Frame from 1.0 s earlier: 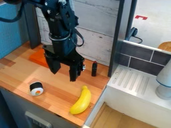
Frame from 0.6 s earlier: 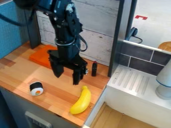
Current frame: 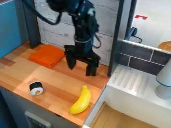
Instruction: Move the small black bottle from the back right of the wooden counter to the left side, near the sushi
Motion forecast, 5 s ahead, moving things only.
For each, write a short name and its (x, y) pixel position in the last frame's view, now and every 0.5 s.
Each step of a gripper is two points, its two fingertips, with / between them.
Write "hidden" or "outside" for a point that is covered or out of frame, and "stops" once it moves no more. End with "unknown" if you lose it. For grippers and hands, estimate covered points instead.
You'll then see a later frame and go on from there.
small black bottle with red cap: (94, 69) (94, 69) (94, 69) (94, 69) (94, 69) (92, 69) (62, 66) (25, 63) (14, 68) (14, 72) (14, 73)
black robot gripper: (72, 70)/(88, 76) (82, 65)/(98, 70) (83, 63)/(99, 67) (85, 63)/(100, 66) (87, 65)/(100, 67) (88, 67)/(96, 69) (58, 65)/(64, 65) (21, 63)/(28, 62) (9, 68)/(16, 66) (10, 72)/(17, 70) (9, 73)/(17, 71)

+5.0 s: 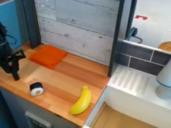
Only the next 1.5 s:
black robot gripper: (9, 73)/(17, 71) (9, 69)/(20, 66) (9, 65)/(24, 61) (9, 61)/(28, 57)

